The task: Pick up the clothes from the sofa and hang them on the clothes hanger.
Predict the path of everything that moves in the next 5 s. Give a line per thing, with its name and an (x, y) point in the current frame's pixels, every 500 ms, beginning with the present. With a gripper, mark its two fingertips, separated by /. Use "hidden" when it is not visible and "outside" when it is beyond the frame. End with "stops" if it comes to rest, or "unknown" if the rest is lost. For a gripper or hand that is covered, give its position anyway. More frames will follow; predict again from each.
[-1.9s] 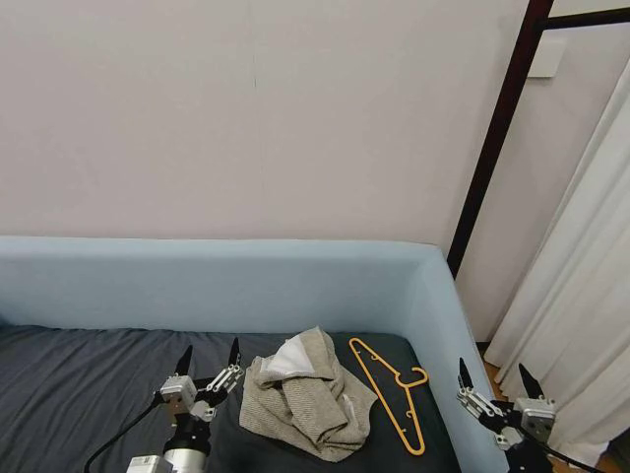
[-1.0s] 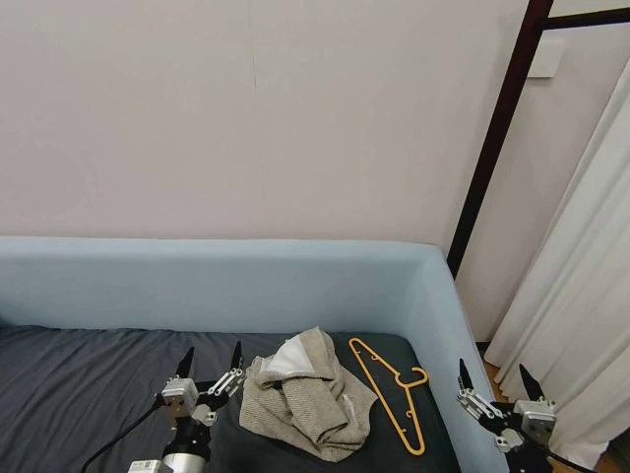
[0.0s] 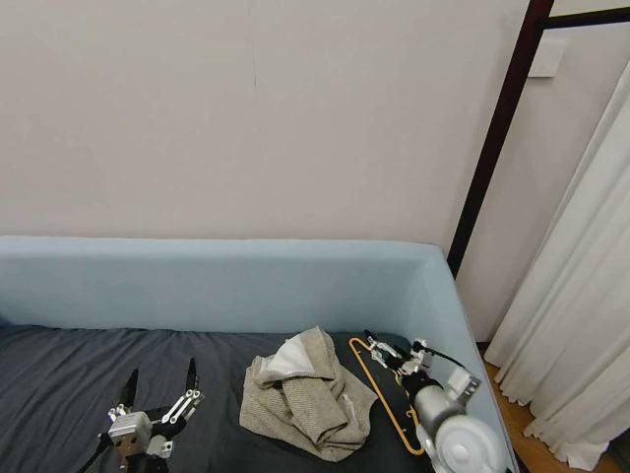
beige jacket with white lining: (306, 395) (306, 395) (306, 395) (306, 395) (306, 395) (305, 394) (303, 364) (298, 292) (293, 219) (298, 217) (302, 371)
robot's left gripper: (138, 373)/(190, 362) (126, 379)/(180, 367) (110, 378)/(167, 366) (109, 383)/(166, 370) (111, 384)/(167, 371) (115, 385)/(170, 373) (116, 383)/(171, 371) (100, 379)/(156, 365) (91, 374)/(147, 360) (90, 379)/(147, 364) (101, 384)/(156, 369)
robot's right gripper: (397, 346)/(371, 332) (357, 355)/(334, 342) (336, 347)/(314, 338) (333, 351)/(309, 346) (327, 352)/(310, 352) (319, 345)/(315, 346) (314, 304)/(313, 304) (307, 172)/(307, 172) (291, 11)/(290, 11) outside (302, 325)/(301, 325)

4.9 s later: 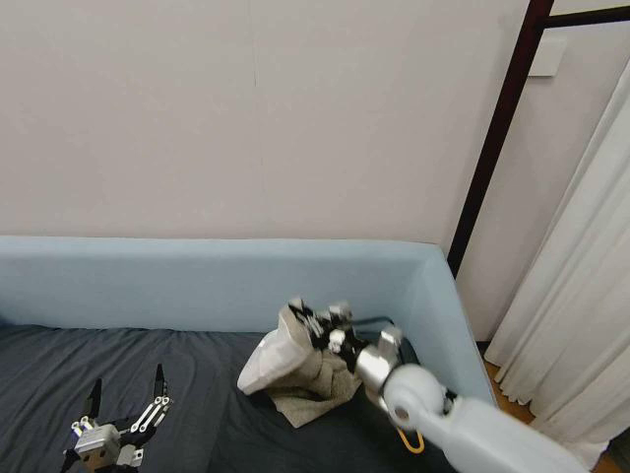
beige jacket with white lining: (301, 367) (303, 387) (303, 388) (303, 388) (303, 389) (302, 390) (302, 390) (302, 390) (307, 383) (319, 364) (331, 345)
robot's left gripper: (101, 383)/(156, 368) (117, 385)/(171, 370) (120, 386)/(173, 372) (111, 388)/(165, 375) (103, 388)/(158, 375) (95, 389)/(150, 376) (93, 392)/(149, 378) (88, 396)/(144, 380) (86, 396)/(142, 379) (88, 395)/(144, 378) (99, 382)/(154, 366)
robot's right gripper: (291, 297)/(291, 297) (350, 434)/(349, 435) (334, 458)/(330, 464) (342, 433)/(322, 459) (375, 462)/outside (356, 383)/(326, 386) (353, 380)/(330, 396) (341, 388)/(323, 406) (332, 393)/(325, 401) (344, 388)/(344, 388) (358, 289)/(358, 289)

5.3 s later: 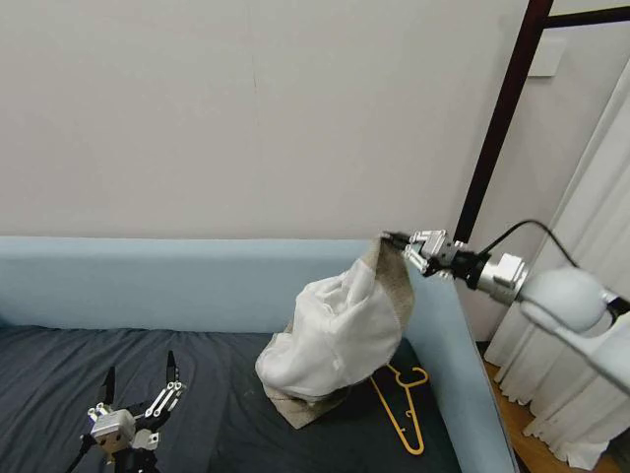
beige jacket with white lining: (338, 333) (349, 263) (328, 277) (329, 373) (330, 374) (325, 371) (326, 371) (326, 371) (321, 350) (307, 300) (295, 270)
robot's left gripper: (114, 370)/(168, 355) (107, 364)/(161, 347) (103, 371)/(155, 353) (164, 374)/(207, 366) (172, 369)/(208, 375) (226, 352)/(249, 372) (253, 360)/(270, 384) (252, 370)/(266, 390) (255, 375)/(259, 382) (228, 292)/(228, 292) (220, 284)/(220, 284)
robot's right gripper: (387, 232)/(387, 233) (364, 99)/(364, 99) (337, 111)/(336, 111) (376, 268)/(376, 268) (357, 264)/(357, 264) (361, 259)/(361, 259) (362, 256)/(361, 256) (359, 257)/(359, 257) (364, 256)/(364, 256) (396, 229)/(395, 229) (390, 213)/(390, 213)

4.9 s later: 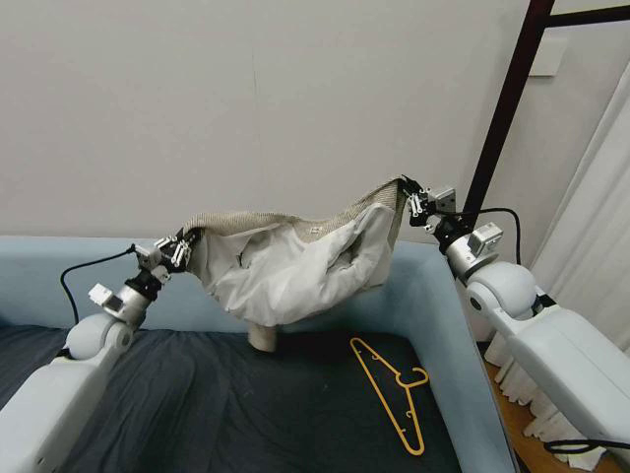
beige jacket with white lining: (296, 259) (289, 311) (282, 363) (278, 385) (277, 385) (277, 385) (277, 385) (277, 385) (285, 367) (298, 315) (290, 324)
robot's left gripper: (198, 229)/(198, 229) (274, 456)/(274, 456) outside (232, 422)/(261, 439) (259, 424)/(290, 435) (266, 425)/(295, 428) (283, 426)/(307, 426) (282, 416)/(288, 416) (275, 377)/(275, 377) (194, 211)/(194, 211) (202, 270)/(203, 270)
robot's right gripper: (400, 181)/(400, 181) (371, 324)/(371, 325) (365, 327)/(365, 327) (358, 324)/(358, 324) (357, 322)/(357, 322) (356, 323)/(356, 323) (357, 323)/(356, 323) (357, 323)/(356, 323) (369, 307)/(369, 307) (408, 244)/(408, 244) (421, 265)/(421, 265)

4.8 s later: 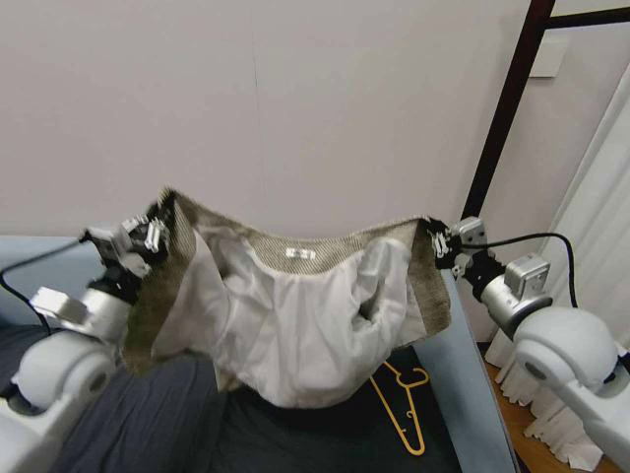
beige jacket with white lining: (288, 304) (291, 354) (281, 324) (271, 349) (267, 390) (265, 394) (261, 398) stops
robot's left gripper: (167, 195)/(168, 195) (208, 295)/(208, 295) (165, 239)/(165, 239) (170, 270)/(170, 270) (180, 331)/(181, 331) (175, 335)/(175, 335) (146, 331)/(146, 331) (150, 324)/(151, 325) (150, 320)/(150, 320) stops
robot's right gripper: (425, 218)/(425, 218) (421, 295)/(420, 295) (434, 252)/(434, 252) (419, 276)/(419, 276) (375, 325)/(375, 325) (355, 321)/(349, 323) (419, 352)/(392, 349) (436, 379)/(405, 385) (421, 390)/(400, 394) (427, 399)/(411, 402) (418, 404)/(414, 405)

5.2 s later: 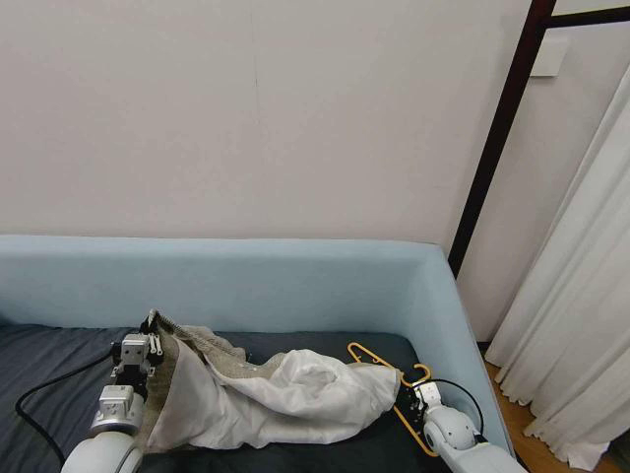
beige jacket with white lining: (259, 394) (260, 393) (255, 389) (254, 386) (258, 387) (254, 387) (264, 388) (274, 388) (280, 389) (276, 389) (274, 393)
orange plastic clothes hanger: (398, 393) (407, 295) (334, 321) (302, 346) (301, 340) (294, 351) (294, 342) (294, 334) (276, 323) (280, 325) (270, 338)
robot's left gripper: (151, 317)/(152, 317) (159, 313)/(159, 313) (159, 298)/(159, 298) (175, 299)/(175, 299) (181, 301)/(181, 301) (174, 298)/(174, 298) (174, 292)/(174, 292) (202, 307)/(202, 307) (223, 326)/(223, 326) (239, 339)/(239, 339) (251, 335)/(252, 335)
robot's right gripper: (421, 400)/(419, 400) (431, 311)/(429, 312) (356, 336)/(355, 338) (340, 332)/(339, 333) (334, 331)/(333, 333) (330, 342)/(329, 344) (336, 338)/(336, 339) (329, 329)/(329, 331) (306, 319)/(306, 320) (310, 322)/(309, 323) (301, 338)/(300, 339)

